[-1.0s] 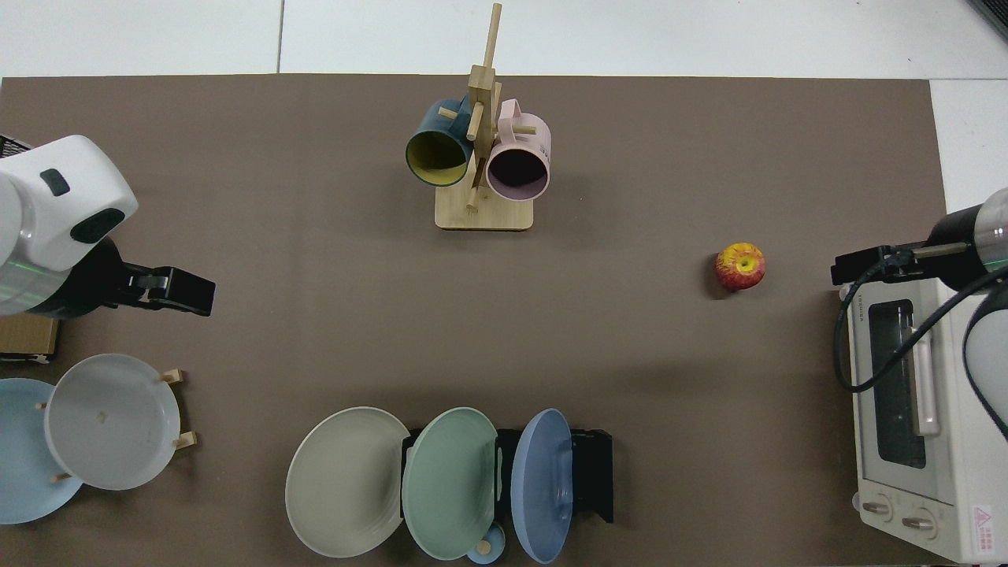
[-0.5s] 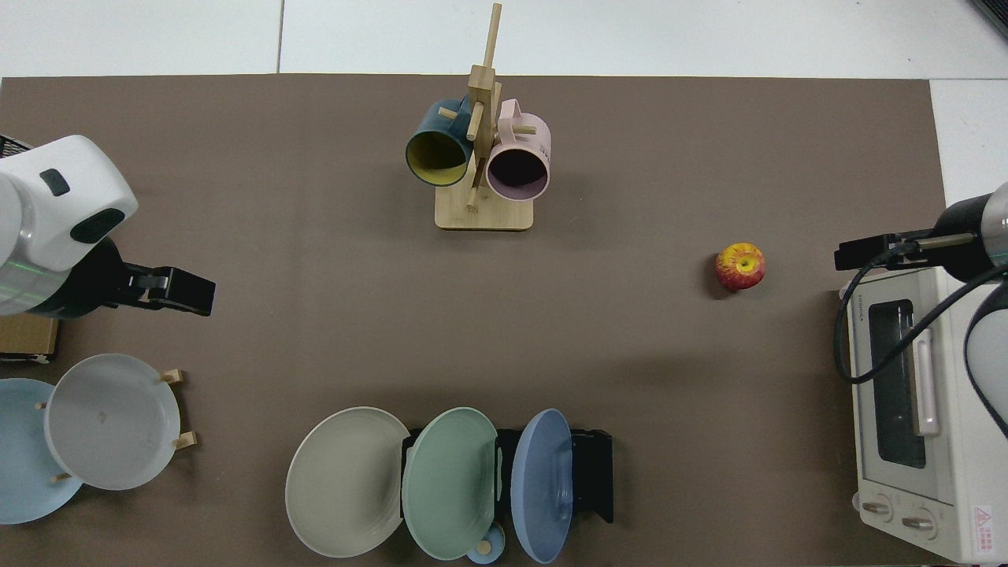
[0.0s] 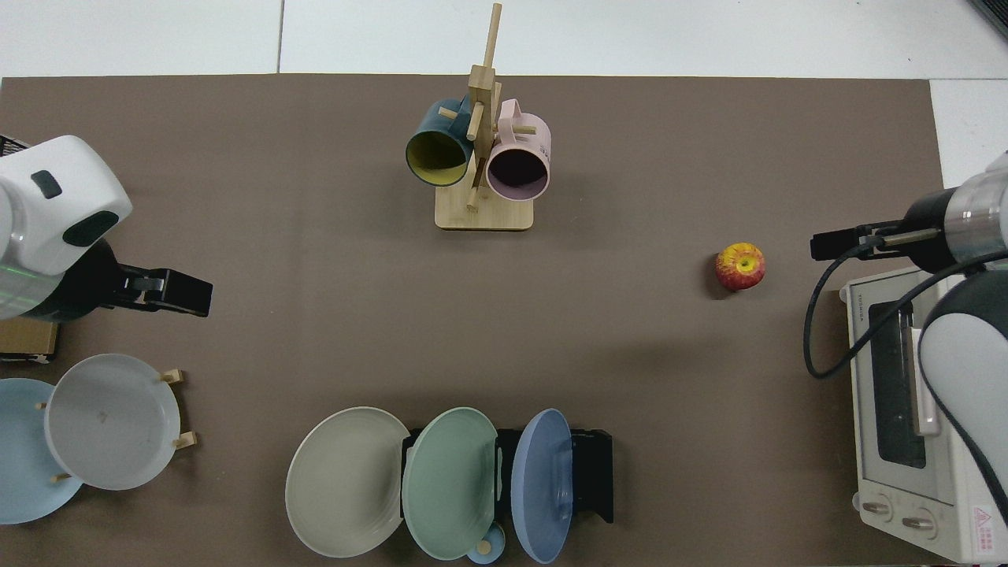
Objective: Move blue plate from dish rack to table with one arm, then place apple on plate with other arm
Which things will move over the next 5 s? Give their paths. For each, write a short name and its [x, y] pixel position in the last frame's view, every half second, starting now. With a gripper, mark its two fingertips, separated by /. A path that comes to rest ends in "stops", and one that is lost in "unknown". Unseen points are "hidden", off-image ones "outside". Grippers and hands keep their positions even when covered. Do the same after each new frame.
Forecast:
blue plate: [542, 485] [542, 485] [542, 485] [542, 485] [542, 485] [541, 487] [537, 491] [523, 465] [484, 394] [445, 334] [446, 304]
red-yellow apple: [739, 266] [739, 266] [739, 266] [739, 266] [739, 266] [740, 263] [748, 244] [772, 221] [792, 225] [795, 225] [770, 230]
robot's left gripper: [203, 308]/[116, 301] [269, 325]/[185, 314] [407, 392]/[330, 372] [508, 464]/[434, 448] [546, 485]/[485, 474] [527, 495]/[502, 491] [519, 500]/[512, 499] [502, 475]/[495, 474] [464, 402]/[457, 402] [396, 326]/[391, 326] [405, 297]/[401, 297]
robot's right gripper: [896, 242]/[820, 249] [850, 241]/[781, 249] [808, 239]/[747, 246] [783, 250]/[727, 259] [773, 257]/[720, 270] [760, 265]/[722, 276] [766, 243]/[727, 252] [790, 221]/[747, 230] [814, 227]/[769, 236] stops

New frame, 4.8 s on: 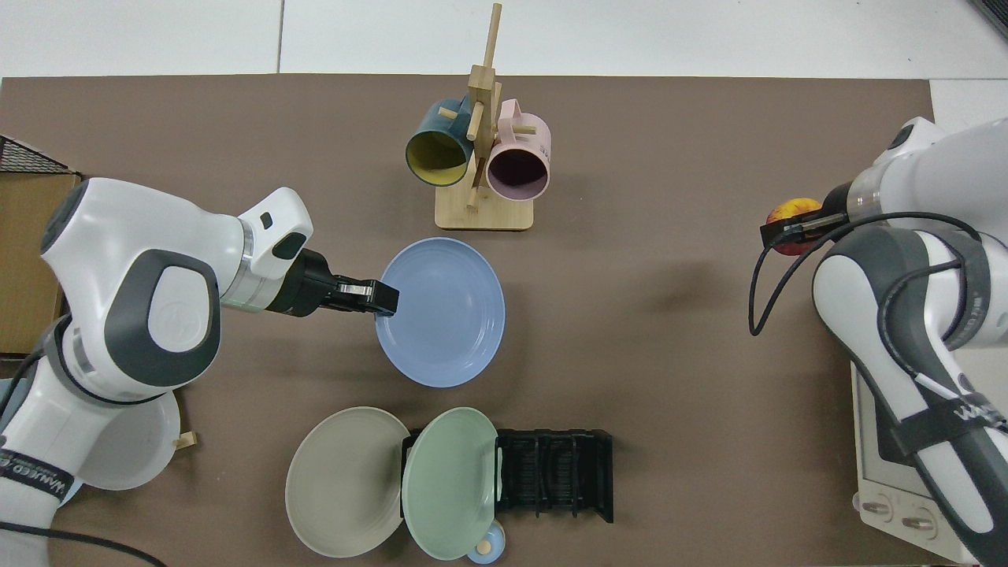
blue plate: [439, 312] [453, 296] [486, 303] [504, 308] stops
red-yellow apple: [795, 225] [742, 236] [666, 258] [617, 276] [549, 297] [509, 309] hidden [510, 313] stops
robot's left gripper: [399, 310]/[394, 310] [417, 296]/[413, 296] [455, 301]/[446, 301] [465, 296]/[443, 297] [422, 270]/[379, 267] [341, 260]/[277, 248] [275, 288]/[201, 277] [248, 307]/[165, 297] [234, 310]/[150, 301] [222, 309]/[137, 301] [221, 309]/[136, 302]
robot's right gripper: [815, 229]/[770, 238] [756, 242]/[710, 249] [673, 266]/[625, 270] [642, 282]/[594, 283] [574, 302]/[529, 300] [522, 318]/[480, 316] [526, 319]/[485, 316] [535, 319]/[489, 315] [589, 266]/[527, 256] [774, 250]/[703, 258] [872, 272]/[796, 292]

